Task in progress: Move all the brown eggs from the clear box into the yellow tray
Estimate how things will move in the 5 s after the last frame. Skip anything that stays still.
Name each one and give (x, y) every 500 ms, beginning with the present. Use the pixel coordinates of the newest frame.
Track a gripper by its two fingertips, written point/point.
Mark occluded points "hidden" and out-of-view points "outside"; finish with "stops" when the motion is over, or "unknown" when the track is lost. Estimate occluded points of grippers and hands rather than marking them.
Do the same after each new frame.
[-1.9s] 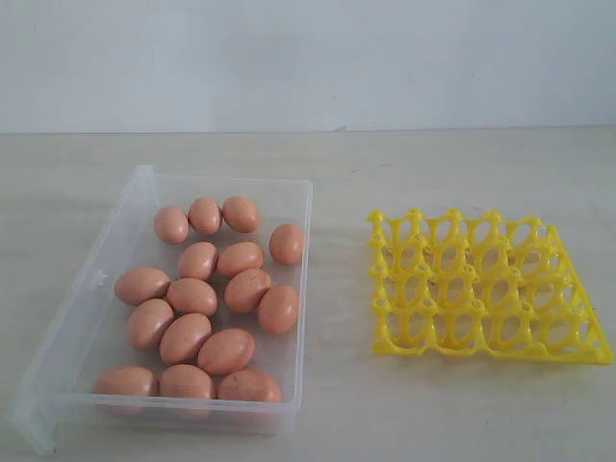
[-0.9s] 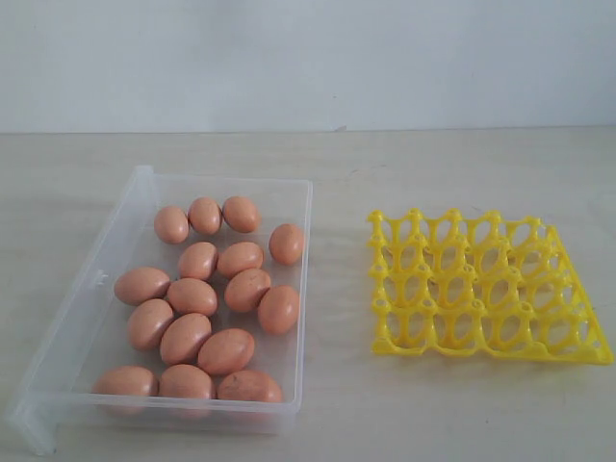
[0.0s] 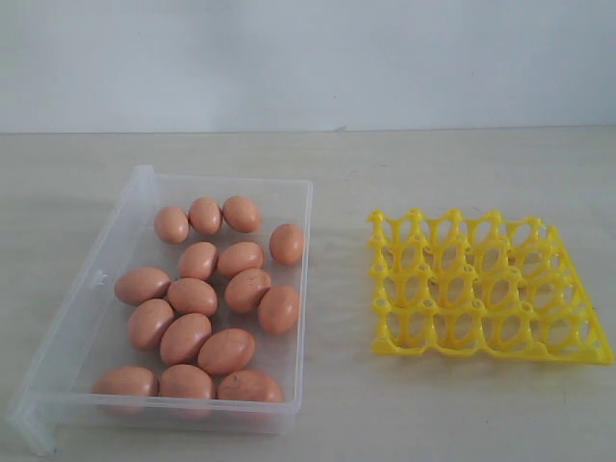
brown egg: (287, 244) (287, 244) (287, 244) (287, 244) (287, 244) (287, 244) (284, 244) (282, 248) (297, 254) (306, 258) (312, 261)
brown egg: (241, 214) (241, 214) (241, 214) (241, 214) (241, 214) (241, 214) (240, 214) (240, 214) (257, 214) hidden hidden
brown egg: (171, 224) (171, 224) (171, 224) (171, 224) (171, 224) (171, 224) (171, 224) (171, 224) (188, 223) (203, 221) (217, 220)
brown egg: (205, 216) (205, 216) (205, 216) (205, 216) (205, 216) (205, 216) (203, 216) (205, 216) (221, 215) (236, 215) (250, 216)
brown egg: (198, 262) (198, 262) (198, 262) (198, 262) (198, 262) (198, 262) (198, 262) (198, 262) (207, 259) (214, 258) (220, 258)
brown egg: (240, 260) (240, 260) (240, 260) (240, 260) (240, 260) (240, 260) (240, 260) (240, 260) (250, 263) (256, 265) (260, 267)
brown egg: (142, 286) (142, 286) (142, 286) (142, 286) (142, 286) (142, 286) (142, 286) (142, 286) (157, 284) (166, 282) (173, 282)
brown egg: (192, 297) (192, 297) (192, 297) (192, 297) (192, 297) (192, 297) (192, 297) (192, 297) (205, 297) (215, 296) (225, 294)
brown egg: (247, 290) (247, 290) (247, 290) (247, 290) (247, 290) (247, 290) (247, 290) (247, 290) (260, 293) (269, 295) (276, 298)
brown egg: (278, 309) (278, 309) (278, 309) (278, 309) (278, 309) (278, 309) (278, 309) (279, 309) (290, 313) (297, 317) (303, 321)
brown egg: (150, 323) (150, 323) (150, 323) (150, 323) (150, 323) (150, 323) (150, 323) (150, 323) (162, 320) (171, 319) (178, 319)
brown egg: (185, 339) (185, 339) (185, 339) (185, 339) (185, 339) (185, 339) (185, 339) (186, 339) (195, 337) (202, 338) (209, 339)
brown egg: (226, 351) (226, 351) (226, 351) (226, 351) (226, 351) (226, 351) (226, 351) (226, 351) (235, 354) (241, 356) (246, 359)
brown egg: (125, 389) (125, 389) (125, 389) (125, 389) (125, 389) (125, 389) (125, 389) (125, 389) (134, 385) (139, 382) (143, 380)
brown egg: (187, 390) (187, 390) (187, 390) (187, 390) (187, 390) (187, 390) (187, 390) (187, 390) (194, 390) (198, 390) (201, 390)
brown egg: (250, 393) (250, 393) (250, 393) (250, 393) (250, 393) (250, 393) (250, 393) (250, 393) (256, 397) (259, 400) (261, 404)
clear plastic box: (183, 308) (183, 308) (183, 308) (183, 308) (183, 308) (183, 308) (182, 308) (183, 308) (194, 307) (203, 307) (211, 308)
robot's right gripper: outside outside outside outside (314, 141)/(314, 141) (266, 196)/(266, 196) (258, 223)/(297, 208) (248, 235)/(287, 223) (266, 244)/(302, 231) (277, 255)/(316, 239) (289, 272)/(318, 259)

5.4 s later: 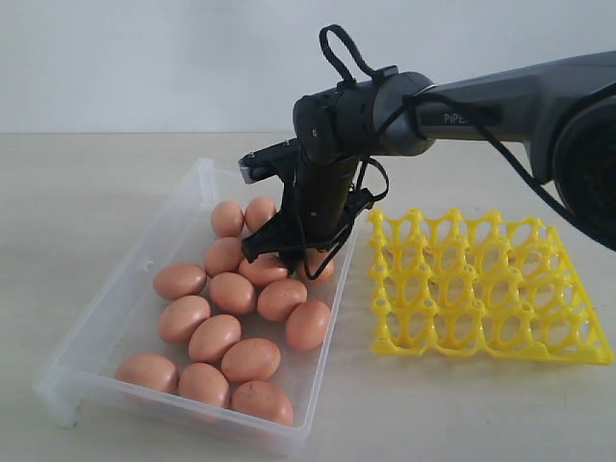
brown egg: (317, 264) (313, 203) (309, 143) hidden hidden (542, 259) (494, 207) (435, 141) (405, 167) (390, 178) (389, 200)
robot's right gripper: (288, 269)/(316, 256) (288, 192)/(316, 179) (243, 119)/(275, 101) (309, 80)/(348, 66) (377, 125)/(418, 111) (529, 156)/(562, 120) (359, 227)/(391, 208) (406, 130)/(440, 116) (379, 154)/(408, 143) (364, 165)/(389, 153) (362, 189)/(386, 177)

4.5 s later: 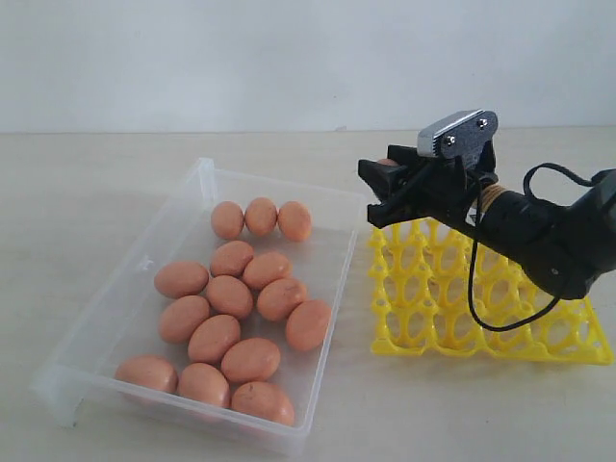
brown egg: (390, 178) (389, 200) (389, 204) (390, 209) (393, 213) (395, 218) stops
robot's right gripper: (364, 165)/(389, 153) (362, 189)/(386, 177) (362, 200)/(385, 187) (366, 198)/(390, 187) (370, 205)/(396, 193) (365, 199)/(402, 183) (349, 148)/(353, 146) (256, 157)/(256, 157) (308, 163)/(308, 163) (410, 131)/(410, 131) (311, 165)/(311, 165)

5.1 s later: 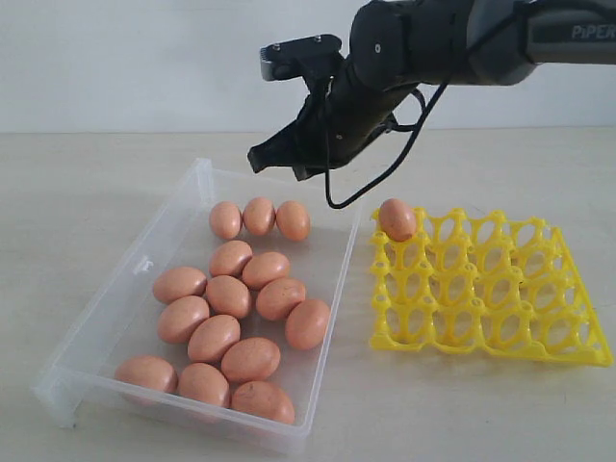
brown egg: (294, 220) (294, 220) (293, 220) (288, 216) (286, 212) (295, 200) (334, 158) (404, 166) (451, 175) (436, 188) (437, 201)
brown egg: (225, 220) (225, 220) (224, 220) (216, 219) (212, 218) (223, 217) (256, 216) (278, 216) (295, 216) stops
brown egg: (259, 217) (258, 217) (256, 217) (248, 214) (244, 212) (256, 212) (290, 215) (312, 216) (329, 218) stops
brown egg: (308, 324) (308, 324) (308, 324) (311, 317) (314, 311) stops
brown egg: (250, 361) (250, 361) (250, 361) (256, 354) (261, 348) stops
brown egg: (146, 378) (146, 378) (146, 378) (154, 376) (160, 373) (162, 367) (162, 367) (161, 371) stops
brown egg: (204, 390) (204, 390) (204, 390) (212, 386) (218, 382) stops
brown egg: (263, 406) (263, 406) (263, 406) (271, 398) (279, 389) stops
robot's right gripper: (300, 171)/(300, 171) (271, 217)/(304, 207) (266, 222)/(305, 212) (267, 231)/(305, 221) (267, 218)/(298, 211) (267, 205)/(297, 195) (299, 150)/(333, 137) (426, 132)/(468, 129) (424, 178)/(453, 171) (425, 187)/(450, 180) (421, 208)/(445, 202)

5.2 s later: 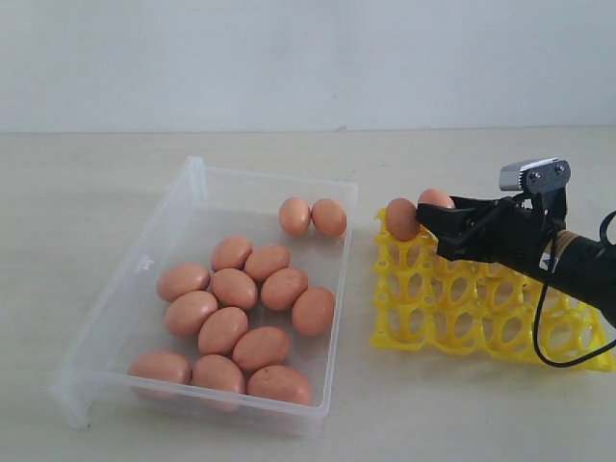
brown egg: (436, 208) (436, 209) (436, 210) (435, 211) (436, 213) (438, 219) (441, 223) stops
robot's right gripper: (421, 209)/(446, 202) (422, 210)/(446, 204) (421, 211)/(445, 205) (419, 213)/(444, 207) (417, 215)/(442, 209) (418, 213)/(443, 208) (430, 201)/(458, 196) (413, 149)/(437, 145) (305, 182)/(336, 170) (284, 155)/(320, 143) (274, 193)/(308, 184)

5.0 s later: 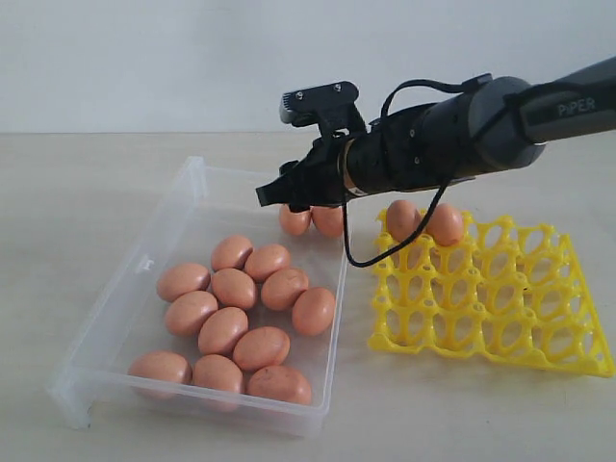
brown egg: (295, 216) (293, 216) (292, 216) (285, 219) (284, 219) (284, 192) (327, 174) (385, 162) (443, 151) (536, 141) (515, 184)
robot's right gripper: (276, 193)/(310, 183) (273, 207)/(306, 199) (269, 211)/(302, 203) (266, 229)/(292, 209) (270, 234)/(295, 212) (271, 212)/(295, 194) (290, 185)/(318, 167) (503, 63)/(545, 34) (425, 154)/(462, 138) (497, 164)/(536, 148) (496, 195)/(534, 185)

